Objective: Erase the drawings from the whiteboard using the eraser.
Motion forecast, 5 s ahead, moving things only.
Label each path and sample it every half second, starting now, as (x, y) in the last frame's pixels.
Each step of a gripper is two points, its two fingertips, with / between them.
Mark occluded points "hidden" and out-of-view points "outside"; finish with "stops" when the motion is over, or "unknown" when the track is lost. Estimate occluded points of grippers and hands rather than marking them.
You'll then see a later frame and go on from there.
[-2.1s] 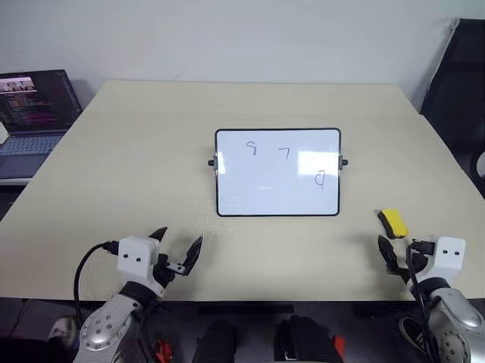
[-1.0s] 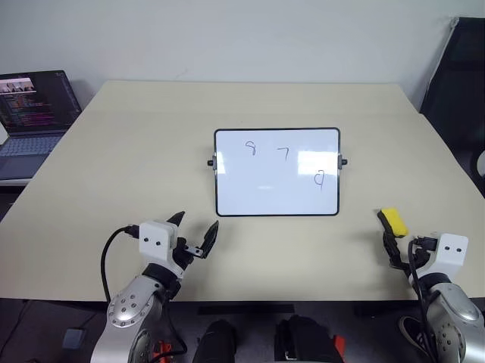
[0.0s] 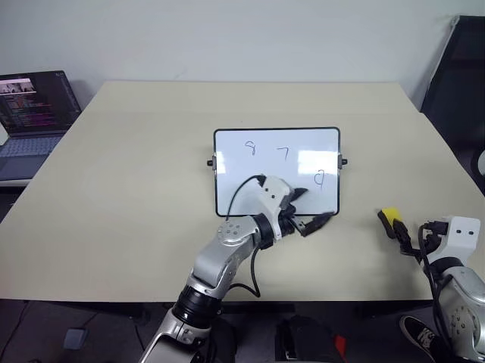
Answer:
yellow and black eraser: (393, 224) (387, 220) (387, 220) (387, 220) (388, 220) (385, 217) (360, 199) (336, 182) (323, 175) (319, 184) (317, 181)
left gripper: (308, 190)/(334, 213) (304, 203)/(321, 232) (296, 201)/(312, 232) (296, 200)/(311, 231) (296, 200)/(312, 231) (294, 198)/(310, 228) (282, 188)/(298, 217) (269, 179)/(287, 207) (263, 173)/(281, 199) stops
right gripper: (394, 219)/(428, 222) (381, 218)/(414, 219) (370, 213)/(403, 212) (366, 209)/(401, 207) (372, 211)/(400, 210) (372, 209)/(394, 209) (348, 192)/(369, 192) (324, 175)/(344, 175) (311, 168)/(332, 169) (308, 180)/(328, 179) (306, 176)/(325, 175)

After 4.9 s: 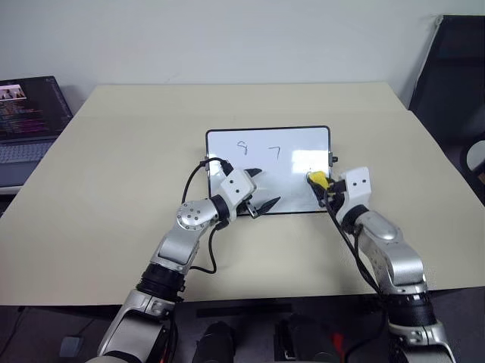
yellow and black eraser: (318, 183) (312, 173) (319, 195) (311, 175) (296, 162) (282, 156) (288, 166) (290, 149) (286, 158) (277, 159) (261, 151)
left gripper: (262, 170)/(280, 197) (263, 169)/(281, 197) (262, 169)/(280, 197) (244, 162)/(266, 186) (240, 159)/(263, 181) (239, 155)/(263, 178) (241, 154)/(264, 178) (242, 154)/(266, 177) (238, 154)/(262, 176) (234, 154)/(258, 176) (229, 154)/(254, 176)
right gripper: (307, 178)/(327, 177) (301, 169)/(321, 167) (307, 193)/(326, 188) (300, 171)/(320, 168) (284, 160)/(303, 156) (271, 155)/(289, 149) (277, 166)/(295, 160) (279, 148)/(297, 143) (275, 158)/(293, 152) (266, 159)/(283, 152) (250, 152)/(268, 144)

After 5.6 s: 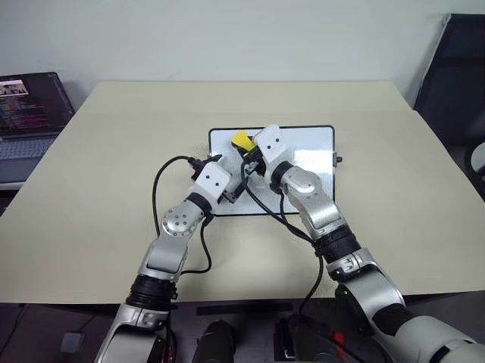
yellow and black eraser: (243, 142) (246, 148) (261, 163) (262, 142) (271, 154) (306, 164) (363, 183) (383, 208) (374, 210) stops
left gripper: (223, 155)/(249, 176) (220, 159)/(247, 179) (220, 157)/(247, 178) (223, 155)/(249, 175) (225, 152)/(250, 174) (249, 151)/(273, 175) (292, 169)/(308, 198) (307, 192)/(316, 225) (303, 200)/(310, 234) (301, 199)/(308, 233) (274, 178)/(290, 205)
right gripper: (232, 143)/(249, 135) (236, 149)/(253, 141) (251, 165)/(268, 156) (251, 142)/(268, 136) (260, 155)/(277, 148) (293, 161)/(313, 157) (349, 176)/(372, 176) (370, 201)/(392, 200) (361, 203)/(383, 202) (358, 203)/(386, 199) (370, 197)/(403, 195)

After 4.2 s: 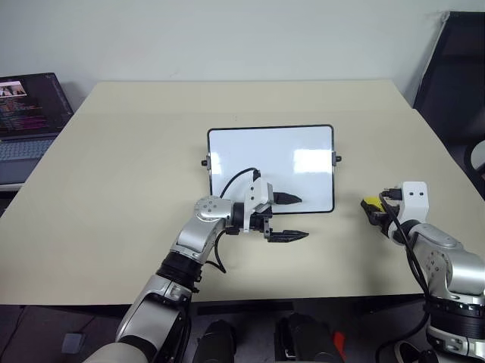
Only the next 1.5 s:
left gripper: (302, 200)/(309, 234) (301, 199)/(308, 232) (256, 163)/(278, 188) (201, 209)/(228, 222)
right gripper: (361, 203)/(383, 202) (357, 203)/(388, 197) (379, 194)/(414, 193) (355, 228)/(389, 227)

